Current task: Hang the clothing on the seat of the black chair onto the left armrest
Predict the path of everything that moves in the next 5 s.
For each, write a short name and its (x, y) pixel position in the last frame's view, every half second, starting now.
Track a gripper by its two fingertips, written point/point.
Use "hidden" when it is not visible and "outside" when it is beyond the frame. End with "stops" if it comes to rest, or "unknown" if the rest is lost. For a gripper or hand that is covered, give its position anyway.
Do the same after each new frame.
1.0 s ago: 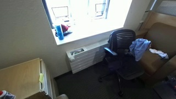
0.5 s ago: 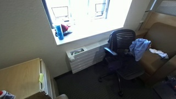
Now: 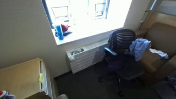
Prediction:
gripper: outside outside/(174, 45) (167, 55)/(162, 55) (159, 65)/(152, 64) (155, 63)/(147, 62) (141, 65)/(135, 65) (144, 65)/(136, 64) (134, 68)/(128, 66) (132, 66)/(126, 64) (124, 67)/(118, 66) (124, 67)/(118, 65)

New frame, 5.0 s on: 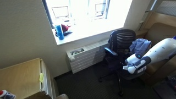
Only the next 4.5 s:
dark navy garment: (115, 61) (115, 61) (115, 61) (115, 56) (115, 51) (114, 44) (111, 47) (110, 49) (110, 53) (111, 56)
gripper: (124, 67)/(118, 65) (128, 68)/(123, 67) (124, 65)/(123, 65) (119, 50)/(119, 50) (119, 30)/(119, 29) (114, 20)/(114, 20) (108, 29)/(107, 28) (108, 29)/(107, 28) (102, 21)/(102, 21) unknown

